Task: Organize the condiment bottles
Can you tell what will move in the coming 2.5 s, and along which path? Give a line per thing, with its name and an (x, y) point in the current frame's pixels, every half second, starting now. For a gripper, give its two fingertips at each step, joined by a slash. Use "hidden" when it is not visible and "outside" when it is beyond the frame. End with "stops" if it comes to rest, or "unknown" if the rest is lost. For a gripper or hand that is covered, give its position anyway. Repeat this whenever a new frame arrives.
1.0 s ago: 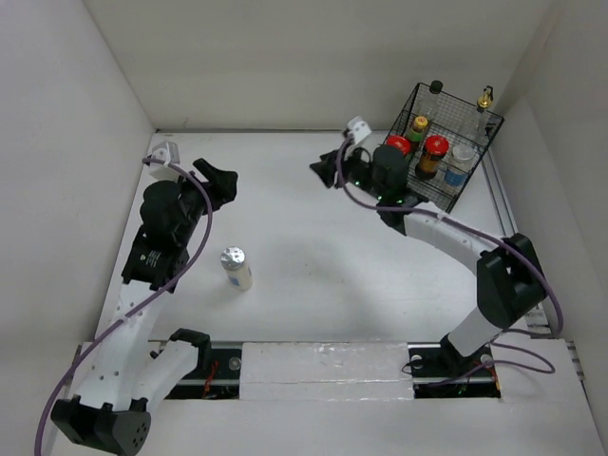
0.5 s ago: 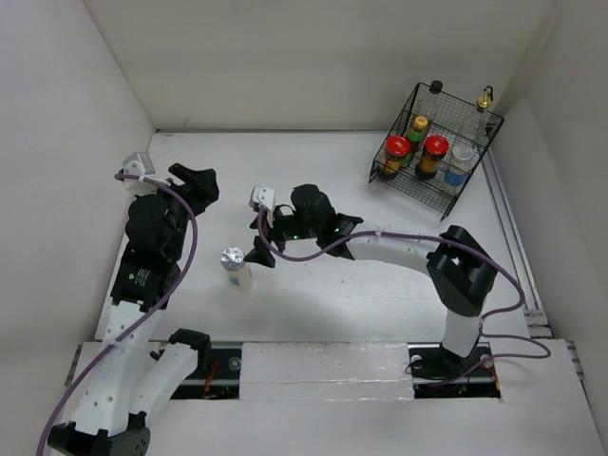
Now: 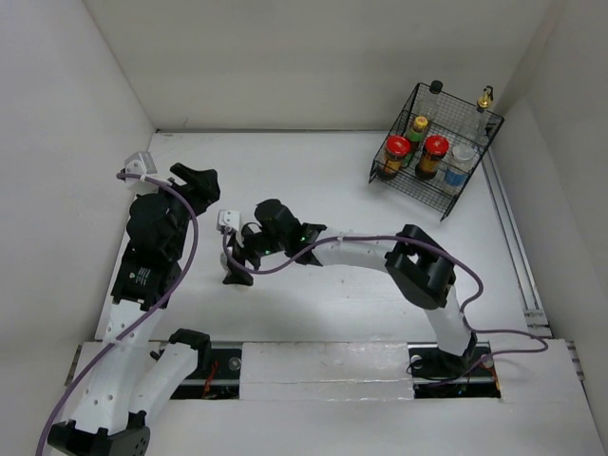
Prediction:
white shaker bottle with silver lid: (237, 269) (261, 258) (382, 171) (428, 164) (426, 173) (421, 175)
robot's left gripper: (190, 182)/(212, 170) (193, 182)/(214, 170) (215, 181)/(238, 173) (221, 179)/(247, 173) stops
robot's right gripper: (223, 282)/(226, 252) (248, 258)/(254, 239) (405, 129)/(428, 128) (431, 145)/(452, 149) (418, 157)/(439, 161) (405, 151)/(436, 155)

